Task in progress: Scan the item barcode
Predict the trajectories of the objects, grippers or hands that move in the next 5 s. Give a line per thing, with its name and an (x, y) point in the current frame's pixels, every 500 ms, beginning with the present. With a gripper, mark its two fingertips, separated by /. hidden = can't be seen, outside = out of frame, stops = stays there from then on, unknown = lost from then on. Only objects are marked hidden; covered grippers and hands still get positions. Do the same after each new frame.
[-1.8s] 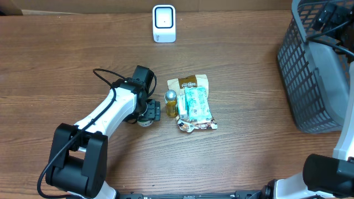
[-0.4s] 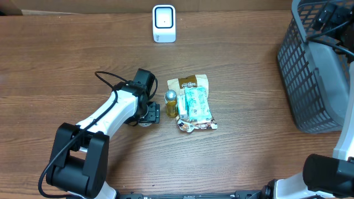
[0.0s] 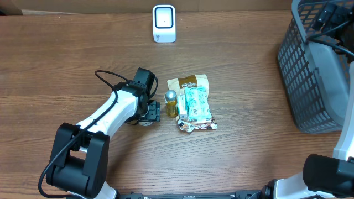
white jar with green lid: (144, 118) (143, 118) hidden hidden (145, 93) (162, 97) (184, 95) (191, 94) (192, 94) (190, 69) (175, 15)
robot's left gripper: (135, 117)/(155, 117) (136, 119)/(152, 119) (135, 95)/(152, 96) (118, 59)/(138, 58) (137, 91)/(156, 86) (157, 110)/(168, 93) (187, 106)/(197, 87) (194, 106)/(203, 86) (195, 106)/(204, 86) (188, 80)/(197, 63) (164, 17)/(171, 5)

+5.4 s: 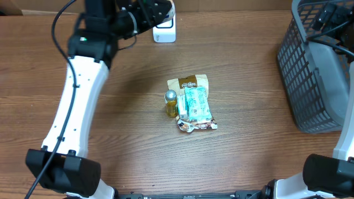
white jar with green lid: (164, 11) hidden (168, 4) (168, 5) (168, 6) (168, 6) (166, 6) (165, 6) (158, 3) hidden (44, 90)
robot's left gripper: (156, 12)/(169, 5) outside (161, 7)/(176, 6) (158, 6)/(173, 8) (157, 0)/(172, 3) (157, 4)/(172, 6) (158, 8)/(172, 10) (157, 7)/(171, 9) (112, 17)/(131, 16) (56, 69)/(71, 60) (30, 102)/(41, 89)

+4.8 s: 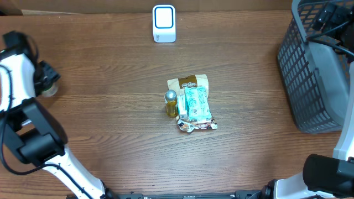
white jar with green lid: (47, 87) (41, 94) (34, 101) (28, 108) stops
robot's left gripper: (42, 93)/(54, 82) (21, 108)/(33, 95) (20, 112)/(30, 99) (25, 118)/(37, 102) (16, 113)/(33, 91) (0, 81)/(15, 54) (76, 58)/(99, 42) (120, 65)/(148, 59) (126, 71)/(154, 66) (141, 73)/(169, 72) (154, 75)/(161, 75)

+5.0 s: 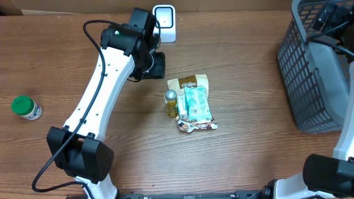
yellow bottle with silver cap: (171, 103) (171, 103) (171, 103) (171, 103) (171, 103) (171, 103) (171, 103) (167, 103) (158, 103) (149, 102) (147, 102)
small teal tissue pack: (182, 107) (182, 107) (182, 107) (182, 107) (182, 107) (182, 107) (182, 107) (180, 108) (175, 111) (170, 113) (169, 114)
robot's left gripper: (154, 75)/(161, 75) (163, 81)/(167, 80) (163, 85)/(191, 87) (166, 85)/(195, 89) (161, 85)/(190, 85) (160, 95)/(189, 90) (161, 102)/(184, 98) (160, 100)/(176, 98) (160, 98)/(172, 97) (138, 91)/(151, 91) (134, 96)/(157, 96)

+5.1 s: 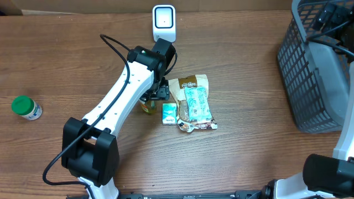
robot's left gripper: (136, 98)/(159, 97) (140, 101)/(160, 99) (144, 98)/(157, 98) (142, 95)/(159, 97) (141, 94)/(162, 95) (135, 95)/(162, 92) (140, 94)/(159, 93) (140, 94)/(158, 93) (141, 95)/(158, 94) (139, 95)/(159, 94) (136, 81)/(163, 81)

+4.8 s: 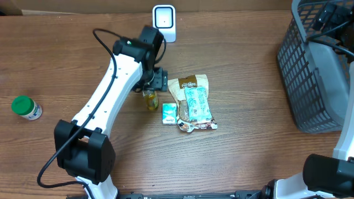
robot's left gripper: (137, 87)/(161, 87) (135, 85)/(161, 85) (139, 84)/(166, 85) (145, 66)/(166, 74) (149, 53)/(150, 53) (141, 69)/(141, 69) (146, 66)/(147, 66) (160, 77)/(160, 78) (156, 86)/(156, 86) (145, 93)/(145, 93) (142, 105)/(142, 105)

